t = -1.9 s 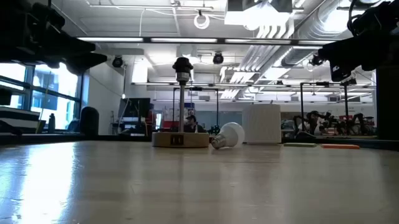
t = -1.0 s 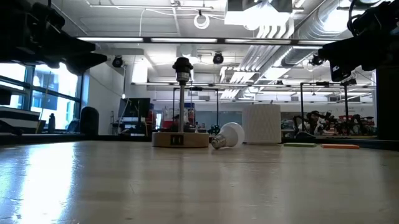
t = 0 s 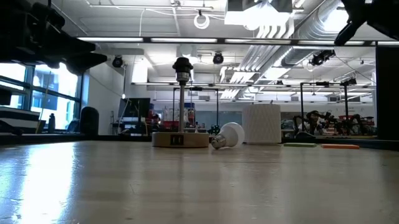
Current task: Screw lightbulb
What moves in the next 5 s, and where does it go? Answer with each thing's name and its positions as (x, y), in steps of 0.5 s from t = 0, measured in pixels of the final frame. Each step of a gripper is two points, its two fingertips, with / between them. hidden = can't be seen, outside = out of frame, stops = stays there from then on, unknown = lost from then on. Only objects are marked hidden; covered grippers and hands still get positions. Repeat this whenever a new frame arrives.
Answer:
white light bulb: (229, 136) (229, 136) (229, 136) (230, 136) (230, 136) (232, 136) (232, 136) (229, 122) (230, 66) (228, 17) (230, 12)
robot's right gripper: outside (284, 58)/(285, 62) (246, 93)/(247, 105) (226, 116)/(222, 128) (236, 131)/(230, 145) (231, 138)/(221, 144) (235, 142)/(226, 149) (225, 123)/(223, 131) (226, 66)/(230, 70) (222, 13)/(229, 22) (226, 18)/(229, 22)

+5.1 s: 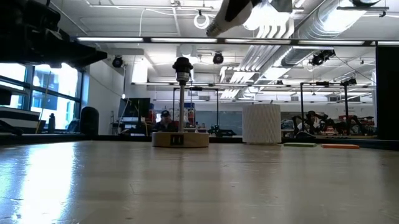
white light bulb: (231, 13) (239, 26) (240, 24) (240, 23) (238, 21) (235, 19) (234, 18) (233, 17) (229, 10) (222, 4) (213, 17)
lamp stand with round wooden base: (181, 112) (181, 112) (181, 112) (181, 112) (181, 112) (181, 112) (181, 112) (181, 112) (177, 106) (168, 102) (165, 102)
robot's left gripper: (106, 56)/(96, 53) (106, 45)/(96, 28) (108, 50)/(99, 29) (120, 71)/(123, 61) (145, 80)/(147, 74) (173, 92)/(177, 89) (190, 104)/(193, 102) (186, 102)/(189, 100) (186, 93)/(186, 93) (178, 91)/(177, 92) (175, 93)/(174, 95)
robot's right gripper: (229, 24)/(232, 28) (236, 32)/(239, 35) (237, 31)/(240, 34) (236, 30)/(239, 34) (236, 29)/(238, 33) (231, 27)/(233, 31) (230, 25)/(233, 30) (230, 25)/(232, 30) (225, 18)/(229, 23) (217, 3)/(224, 8) (205, 33)/(213, 26)

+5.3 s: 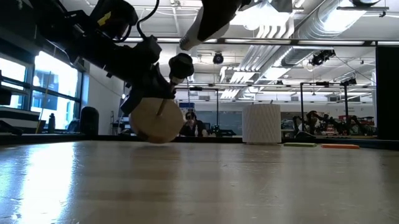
white light bulb: (207, 27) (204, 42) (205, 47) (206, 51) (206, 53) (211, 51) (222, 43) (227, 12) hidden hidden (233, 7)
lamp stand with round wooden base: (163, 103) (160, 104) (152, 103) (146, 102) (144, 97) (144, 97) (149, 103) (161, 99) (172, 101) (175, 107) (176, 108)
robot's left gripper: (175, 94)/(174, 96) (173, 94)/(173, 96) (169, 93)/(169, 95) (163, 90)/(163, 93) (160, 85)/(160, 87) (162, 86)/(162, 88) (171, 96)/(171, 99) (183, 82)/(183, 82) (189, 79)/(189, 79) (186, 95)/(188, 92) (149, 95)/(148, 93)
robot's right gripper: (200, 41)/(209, 31) (204, 56)/(212, 42) (206, 58)/(209, 42) (202, 68)/(211, 58) (198, 77)/(215, 75) (199, 63)/(214, 63) (213, 65)/(224, 60) (222, 19)/(233, 17) outside outside (228, 13)/(235, 10)

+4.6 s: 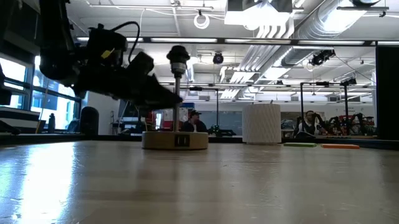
white light bulb: hidden (233, 7) (196, 5) (174, 3) (173, 1) hidden hidden hidden hidden hidden hidden
robot's left gripper: (179, 107)/(180, 103) (148, 76)/(143, 73) (140, 16)/(128, 0) (151, 18)/outside (156, 4)/outside outside outside outside outside outside outside
robot's right gripper: outside (224, 24)/(231, 20) (164, 12)/(178, 16) (165, 12)/(179, 15) (161, 7)/(175, 11) (156, 1)/(170, 5) outside outside outside outside outside

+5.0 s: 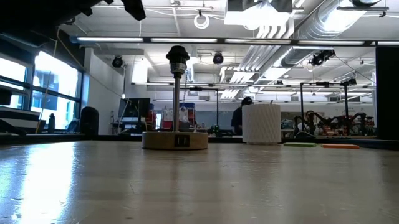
robot's left gripper: outside outside outside outside outside outside outside outside (176, 1)/outside (177, 5)/outside (178, 6)/outside
robot's right gripper: outside outside outside outside outside outside outside outside (226, 6)/(242, 4) outside outside

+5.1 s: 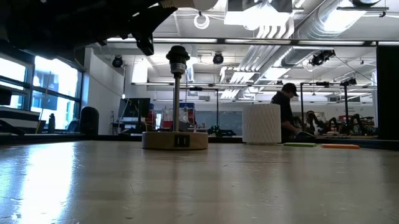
white light bulb: (193, 0) hidden hidden hidden hidden hidden hidden hidden hidden (223, 7) (224, 24)
robot's left gripper: (178, 5)/outside outside outside outside outside outside outside outside (164, 41)/(145, 20) (154, 124)/(149, 124) (172, 103)/(172, 99)
robot's right gripper: outside outside/(282, 1) outside outside outside outside outside outside outside outside (217, 28)/(225, 30)

